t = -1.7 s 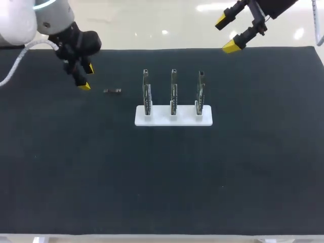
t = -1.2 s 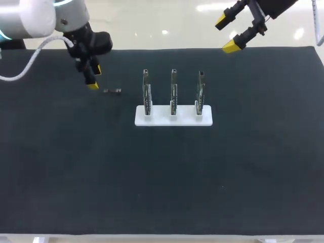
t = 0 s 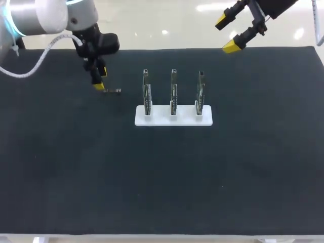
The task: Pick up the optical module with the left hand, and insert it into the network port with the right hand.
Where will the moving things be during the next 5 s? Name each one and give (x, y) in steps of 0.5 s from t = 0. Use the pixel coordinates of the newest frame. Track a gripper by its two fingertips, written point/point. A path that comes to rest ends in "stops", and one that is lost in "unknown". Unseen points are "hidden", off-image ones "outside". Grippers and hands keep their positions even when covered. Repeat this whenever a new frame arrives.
small metal optical module: (112, 91) (112, 91) (112, 91) (112, 91) (113, 91) (113, 90) (112, 77) (111, 62) (108, 49) (103, 43) (101, 41)
robot's left gripper: (104, 74)/(101, 90) (107, 77)/(105, 94) (108, 79)/(106, 97) (107, 80)/(105, 98) (107, 84)/(106, 98) (107, 87)/(106, 95) (108, 83)/(107, 90) (108, 62)/(106, 70) (104, 51)/(102, 58) (100, 44)/(96, 52) (98, 45)/(95, 54)

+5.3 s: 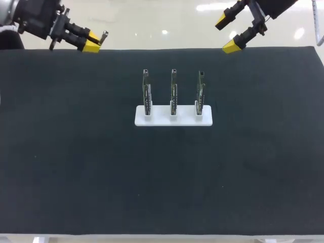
small metal optical module: (102, 39) (122, 40) (142, 45) (156, 50) (163, 55) stops
robot's left gripper: (101, 42)/(98, 52) (123, 44)/(120, 53) (145, 48)/(143, 58) (157, 53)/(155, 63) (163, 58)/(162, 68) stops
robot's right gripper: (225, 50)/(218, 29) (225, 50)/(218, 29) (225, 50)/(218, 29) (225, 50)/(218, 29) (225, 50)/(218, 29) (225, 50)/(218, 29) (223, 45)/(219, 24) (198, 44)/(198, 23) (178, 49)/(181, 28) (163, 55)/(168, 36) (162, 53)/(165, 41)

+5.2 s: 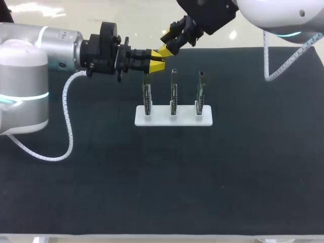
small metal optical module: (165, 55) (164, 55) (164, 55) (166, 55) (168, 54) (171, 52) (179, 50) (195, 51) (200, 57) (202, 59) (204, 59)
robot's left gripper: (165, 57)/(164, 67) (165, 57)/(164, 67) (165, 53)/(164, 71) (160, 53)/(158, 78) (136, 53)/(133, 78) (122, 50)/(116, 74) (120, 49)/(114, 73) stops
robot's right gripper: (162, 53)/(164, 42) (162, 51)/(163, 46) (162, 50)/(163, 46) (164, 50)/(165, 47) (166, 50)/(166, 46) (168, 48)/(168, 45) (177, 45)/(177, 41) (195, 47)/(194, 44) (198, 54)/(197, 51) (199, 56)/(198, 53) (202, 56)/(202, 53)

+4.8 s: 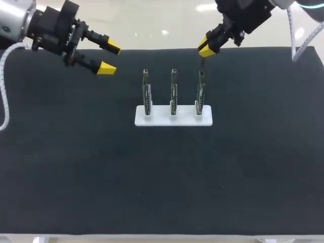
small metal optical module: (204, 58) (204, 60) (204, 63) (204, 65) (203, 66) (204, 67) (204, 67) (204, 67) (204, 68) (204, 69) (202, 73)
robot's right gripper: (202, 54)/(201, 51) (201, 59)/(201, 55) (202, 60)/(202, 57) (203, 61)/(202, 58) (201, 62)/(200, 58) (201, 63)/(198, 48) (200, 54)/(200, 53) (199, 57)/(199, 57) (201, 57)/(201, 57) (203, 59)/(203, 59) (203, 64)/(203, 63)

